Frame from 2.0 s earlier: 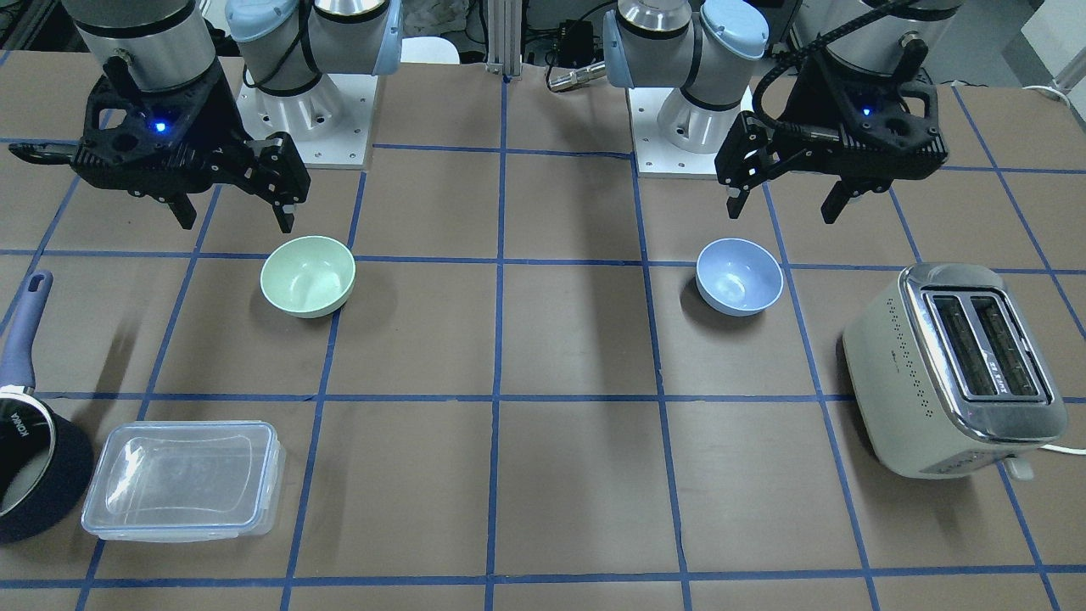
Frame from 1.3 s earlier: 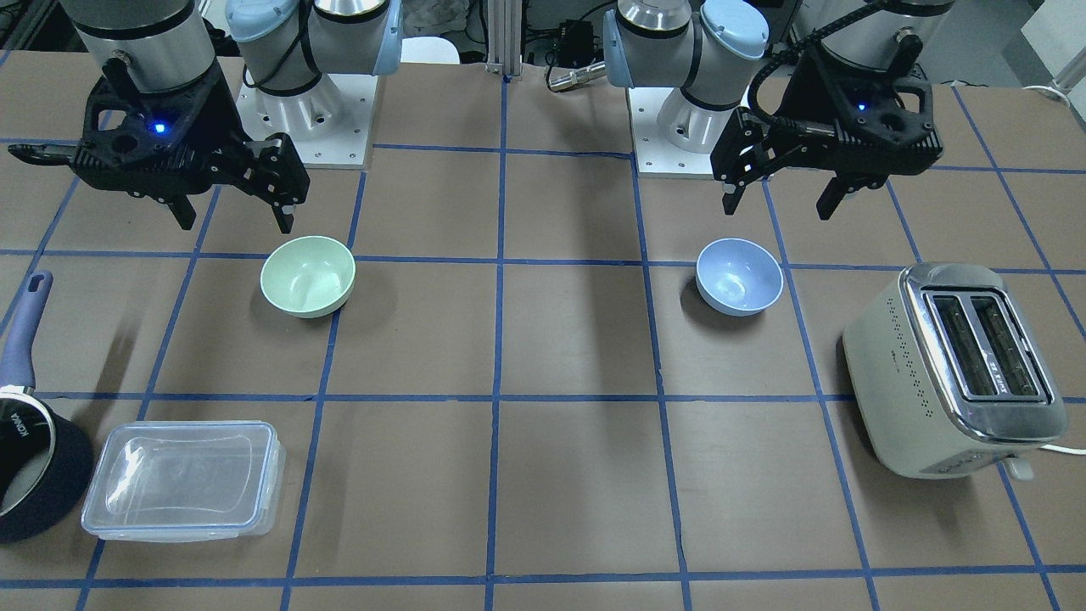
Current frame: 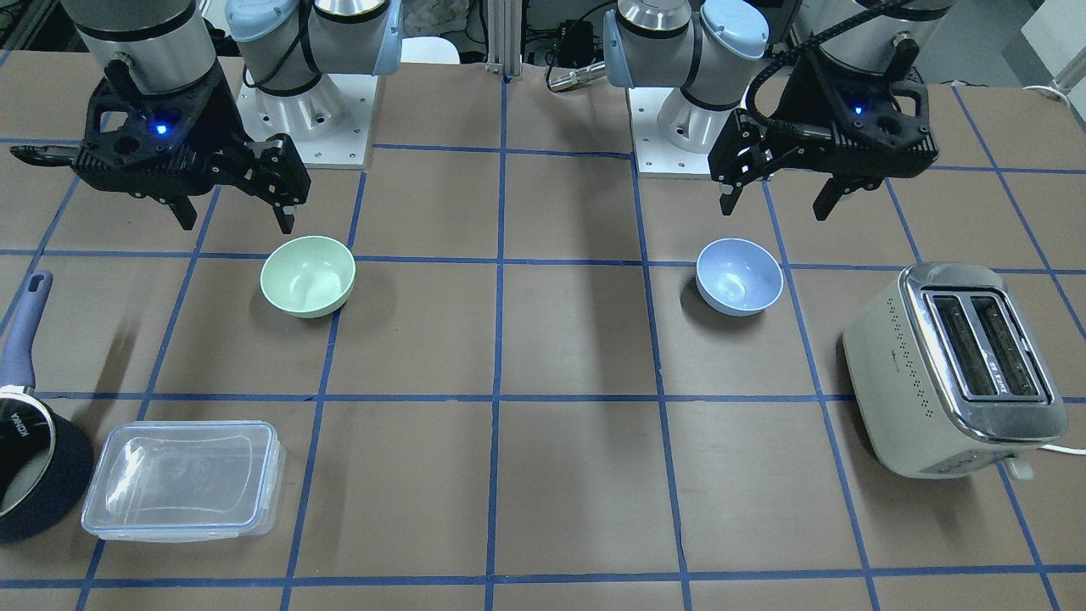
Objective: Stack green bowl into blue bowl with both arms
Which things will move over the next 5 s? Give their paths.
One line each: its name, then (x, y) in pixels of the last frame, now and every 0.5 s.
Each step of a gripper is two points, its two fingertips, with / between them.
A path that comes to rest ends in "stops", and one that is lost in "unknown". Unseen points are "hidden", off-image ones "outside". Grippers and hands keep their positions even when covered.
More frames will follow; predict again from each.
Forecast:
blue bowl: (740, 277) (740, 277) (740, 277) (740, 277) (740, 277) (736, 279) (696, 301) (655, 323) (610, 346) (546, 367) (496, 385)
robot's left gripper: (813, 215)/(728, 210) (806, 212)/(723, 207) (749, 237)/(682, 233) (717, 263)/(663, 264) (720, 269)/(669, 272) (696, 279)/(668, 279) (697, 293)/(694, 293) (661, 312)/(658, 312) (554, 346)/(551, 346) (458, 380)/(454, 380) (449, 387)/(445, 388)

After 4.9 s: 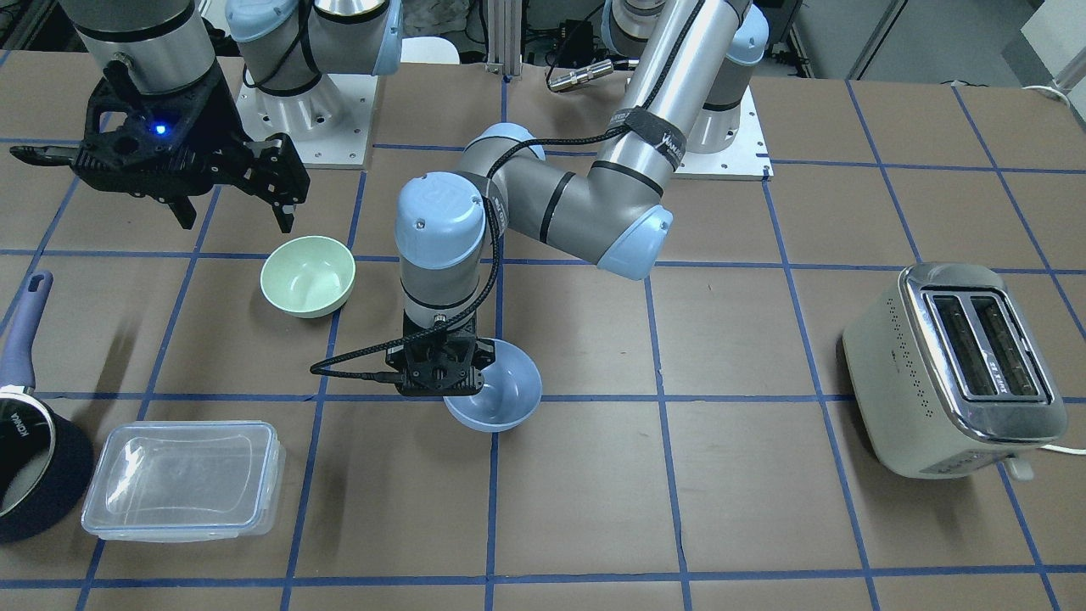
blue bowl: (494, 385) (505, 383) (516, 380) stops
green bowl: (307, 277) (307, 277) (307, 277) (307, 277) (307, 277) (308, 277) (309, 278) (314, 281) (357, 320) (420, 344) (494, 360)
robot's left gripper: (447, 389)/(443, 389) (473, 383)/(470, 383) (480, 383)/(445, 385) (559, 368)/(487, 367) (752, 303)/(670, 296) (803, 233)/(718, 226) (792, 246)/(710, 240) stops
robot's right gripper: (285, 227)/(196, 223) (286, 227)/(196, 223) (284, 227)/(195, 223) (283, 231)/(195, 228) (288, 265)/(214, 267) (293, 262)/(236, 262) (297, 270)/(264, 269) (277, 283)/(272, 283) (295, 318)/(292, 318) (424, 357)/(421, 357) (483, 366)/(480, 366)

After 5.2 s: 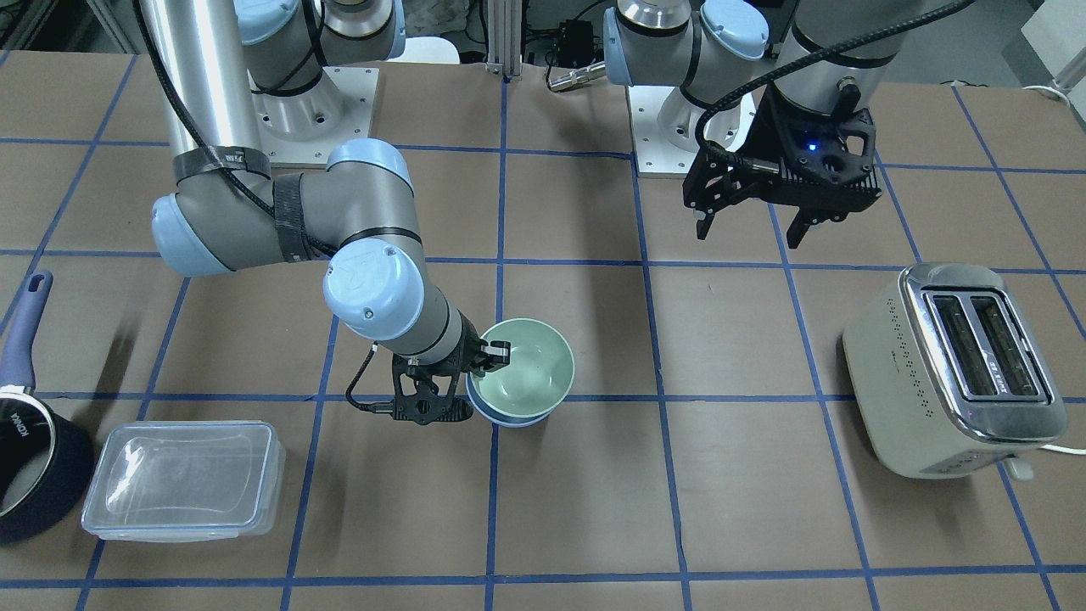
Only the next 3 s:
robot's right gripper: (480, 367)/(477, 367) (485, 370)/(463, 370) (439, 340)/(366, 337) (348, 272)/(258, 274) (283, 260)/(190, 262) (283, 253)/(190, 254) (282, 250)/(189, 251)

